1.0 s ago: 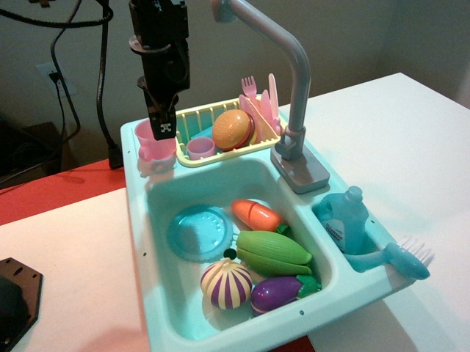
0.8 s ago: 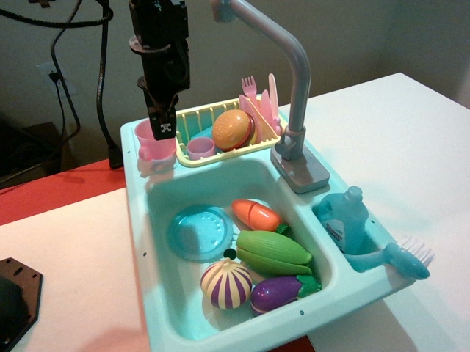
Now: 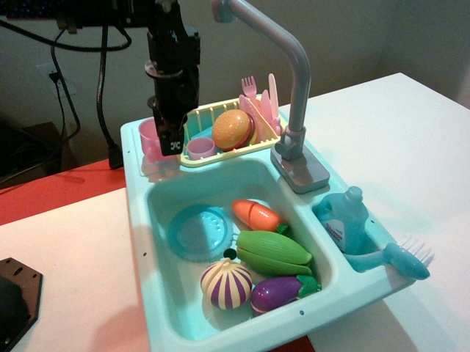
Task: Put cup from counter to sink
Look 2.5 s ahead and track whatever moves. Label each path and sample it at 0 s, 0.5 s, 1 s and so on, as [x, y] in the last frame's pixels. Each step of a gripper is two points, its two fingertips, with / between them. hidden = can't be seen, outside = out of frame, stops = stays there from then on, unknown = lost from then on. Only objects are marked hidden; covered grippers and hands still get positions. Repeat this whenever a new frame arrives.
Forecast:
pink cup with handle: [159, 140] [158, 141] [167, 119] [182, 152] [197, 185] [201, 212]
black robot gripper: [173, 154]/[165, 134] [167, 154]/[162, 138] [174, 134]/[167, 120] [188, 175]/[183, 157] [202, 216]/[198, 194] [204, 248]/[201, 221]

